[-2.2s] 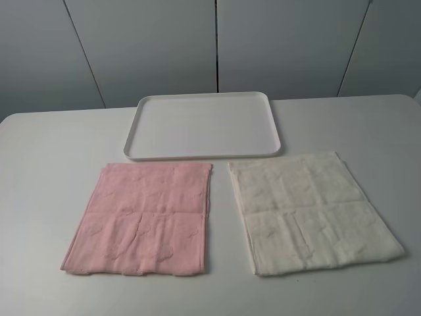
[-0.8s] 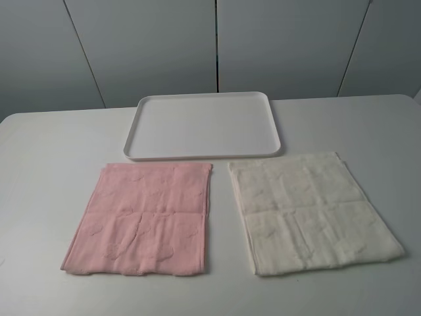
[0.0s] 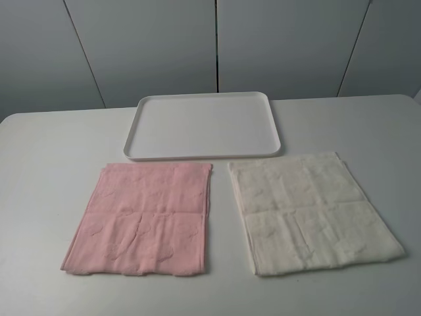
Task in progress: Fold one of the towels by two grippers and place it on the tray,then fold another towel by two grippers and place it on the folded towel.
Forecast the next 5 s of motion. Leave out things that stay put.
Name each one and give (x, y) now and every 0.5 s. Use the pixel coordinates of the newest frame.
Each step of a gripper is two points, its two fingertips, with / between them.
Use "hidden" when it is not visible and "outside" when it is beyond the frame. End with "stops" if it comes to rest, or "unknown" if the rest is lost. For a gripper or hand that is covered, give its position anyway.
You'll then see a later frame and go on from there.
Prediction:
left gripper: outside outside (88, 103)/(93, 93) (165, 164)/(162, 138) (213, 209)/(206, 175) (236, 243)/(231, 206) (260, 278)/(256, 236) (271, 300)/(267, 256) (271, 309)/(267, 264) (269, 309)/(265, 264) (268, 306)/(264, 263)
right gripper: outside outside (399, 76)/(404, 92) (390, 117)/(390, 156) (388, 151)/(390, 202) (390, 179)/(401, 234) (392, 208)/(411, 267) (391, 213)/(412, 272) (390, 214)/(414, 274) (389, 224)/(411, 283) (388, 235)/(406, 292)

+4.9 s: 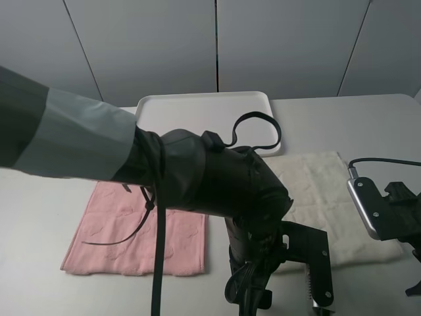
left gripper: (268, 306)/(264, 263) (268, 306)/(264, 263) (268, 306)/(264, 263) (268, 306)/(264, 263) (268, 305)/(265, 262) (271, 299)/(267, 260) (271, 293)/(268, 260) (272, 294)/(269, 263) (274, 284)/(271, 265) (275, 274)/(273, 264) (275, 268)/(274, 262)
right gripper: (388, 234)/(407, 292) (387, 238)/(405, 292) (387, 241)/(405, 287) (385, 241)/(402, 279) (385, 241)/(397, 269) (384, 242)/(388, 255) (384, 243)/(387, 253) (383, 243)/(387, 253) (383, 243)/(387, 253) (382, 242)/(385, 252) (380, 242)/(383, 251)

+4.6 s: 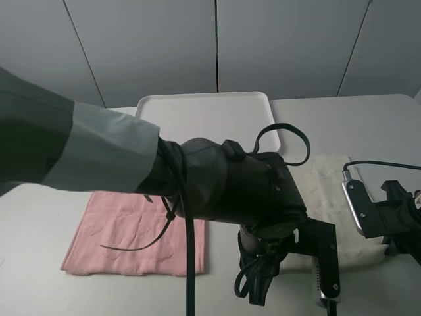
cream towel: (313, 215) (313, 215) (312, 214) (310, 209) (307, 200) (304, 191) (302, 185) (298, 181) (296, 180) stops
left gripper: (275, 271)/(274, 264) (275, 267)/(274, 262) (275, 264)/(274, 259) (275, 250)/(273, 246) (274, 223)/(272, 219) (273, 205)/(272, 201) (264, 186)/(263, 182) (251, 169)/(249, 165) (242, 177)/(238, 164) (241, 189)/(230, 168) (233, 174)/(203, 160)
right gripper: (382, 242)/(385, 252) (380, 241)/(382, 251) (377, 240)/(380, 250) (375, 233)/(377, 242) (374, 219)/(374, 226) (377, 195)/(377, 202) (371, 178)/(371, 184) (362, 168)/(363, 174) (344, 162)/(350, 171) (329, 160)/(342, 169) (324, 144)/(363, 148)

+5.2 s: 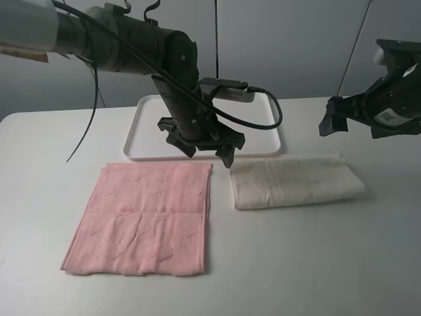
left gripper: (228, 167)/(191, 157) (230, 180)/(193, 169) (233, 178)/(196, 169) (232, 184)/(196, 174) (235, 187)/(200, 175) (233, 185)/(197, 173) (233, 183)/(198, 170) (234, 184)/(199, 170) (234, 186)/(199, 171) (233, 187)/(199, 171) (231, 190)/(199, 173)
right gripper: (322, 136)/(374, 138) (328, 161)/(380, 162) (329, 174)/(382, 175) (332, 174)/(385, 176) (332, 173)/(384, 175) (331, 174)/(383, 176) (329, 180)/(381, 182) (328, 181)/(379, 183) (327, 180)/(377, 182) (323, 184)/(371, 184) (330, 185)/(354, 182)

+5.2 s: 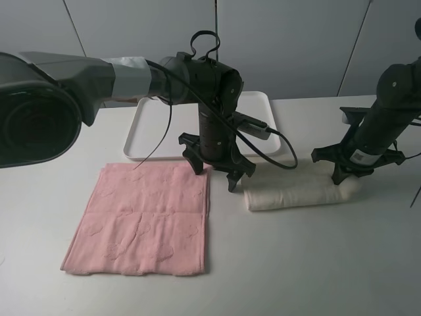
cream towel: (299, 184) (299, 184) (298, 184) (297, 184) (295, 184) (294, 182) (286, 183) (279, 181) (274, 181) (270, 181) (265, 181)
left gripper: (231, 192)/(198, 174) (240, 181)/(207, 166) (244, 180)/(210, 165) (242, 185)/(208, 170) (241, 184)/(208, 169) (241, 184)/(208, 169) (241, 184)/(207, 169) (241, 184)/(207, 169) (241, 184)/(207, 169) (241, 184)/(207, 169) (238, 167)/(204, 154)
right gripper: (335, 184)/(343, 178) (335, 184)/(343, 178) (335, 184)/(343, 179) (334, 185)/(342, 179) (334, 185)/(341, 180) (331, 175)/(339, 169) (307, 164)/(316, 161) (291, 155)/(299, 156) (278, 154)/(287, 157) (267, 157)/(275, 159) (263, 159)/(270, 161)

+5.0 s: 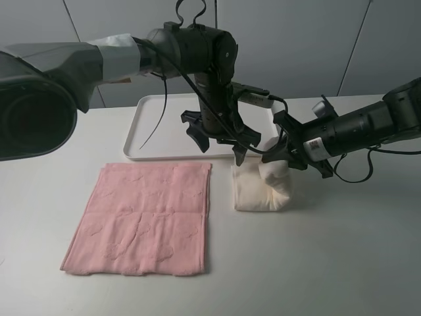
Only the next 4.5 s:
left gripper: (238, 165)/(204, 152) (236, 133)/(202, 123) (236, 125)/(202, 116) (229, 111)/(195, 103) (215, 78)/(180, 71) (196, 54)/(159, 45) (145, 98)/(107, 85) (120, 116)/(81, 102) (114, 118)/(75, 104) (112, 118)/(73, 104)
right gripper: (262, 159)/(270, 161) (260, 157)/(266, 160) (248, 144)/(269, 162) (248, 149)/(271, 167) (255, 142)/(284, 161) (272, 149)/(309, 161) (267, 158)/(304, 171) (259, 167)/(295, 179) (262, 175)/(285, 180) (268, 181)/(276, 180)

